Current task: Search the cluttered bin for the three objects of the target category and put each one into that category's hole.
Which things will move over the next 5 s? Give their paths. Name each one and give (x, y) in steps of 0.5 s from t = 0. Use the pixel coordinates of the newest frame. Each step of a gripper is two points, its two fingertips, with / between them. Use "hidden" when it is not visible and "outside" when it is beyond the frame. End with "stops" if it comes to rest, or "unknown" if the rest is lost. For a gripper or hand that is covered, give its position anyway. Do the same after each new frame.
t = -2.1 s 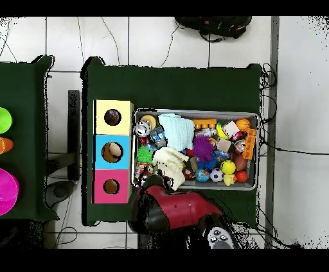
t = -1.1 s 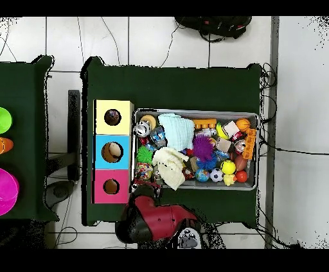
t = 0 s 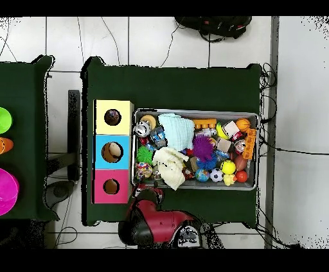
gripper: (147, 179)/(157, 181) (148, 178)/(157, 180) (149, 177)/(158, 180) (149, 176)/(158, 179) (154, 174)/(164, 178) (155, 173)/(164, 176) (154, 171)/(163, 176) (149, 165)/(159, 170) (144, 163)/(154, 168) (144, 163)/(154, 168) (137, 165)/(145, 170)

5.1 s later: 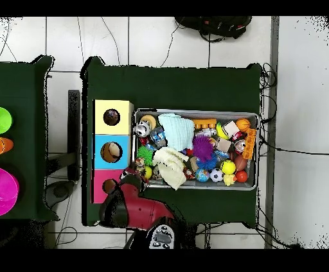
crushed multicolored can: (139, 166) (140, 165) (140, 165) (140, 165) (141, 164) (144, 162) (145, 158) (130, 152) (108, 143) (117, 128) (122, 117)
gripper: (137, 165)/(146, 169) (141, 162)/(150, 167) (145, 164)/(146, 165) (146, 164)/(146, 164) (146, 164)/(146, 164) (150, 164)/(150, 164) (152, 159)/(152, 159) (129, 158)/(129, 158) (112, 147)/(112, 147) (121, 130)/(121, 130) (135, 118)/(135, 118)

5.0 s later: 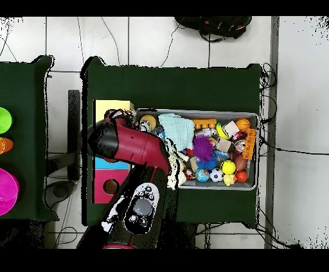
crushed multicolored can: (122, 115) (118, 116) (112, 115) (110, 115) (113, 116) (114, 117) (114, 118) (114, 118) (113, 118) hidden hidden
gripper: (135, 118)/(135, 118) (126, 118)/(126, 118) (115, 117)/(115, 117) (117, 116)/(117, 116) (121, 115)/(121, 115) (123, 110)/(127, 114) (121, 109)/(127, 114) (121, 109)/(127, 114) (116, 113)/(122, 118) (117, 114)/(117, 114) (120, 113)/(120, 113)

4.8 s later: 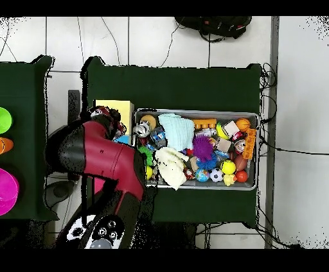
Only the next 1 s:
gripper: (119, 112)/(119, 112) (123, 116)/(123, 116) (164, 120)/(164, 120)

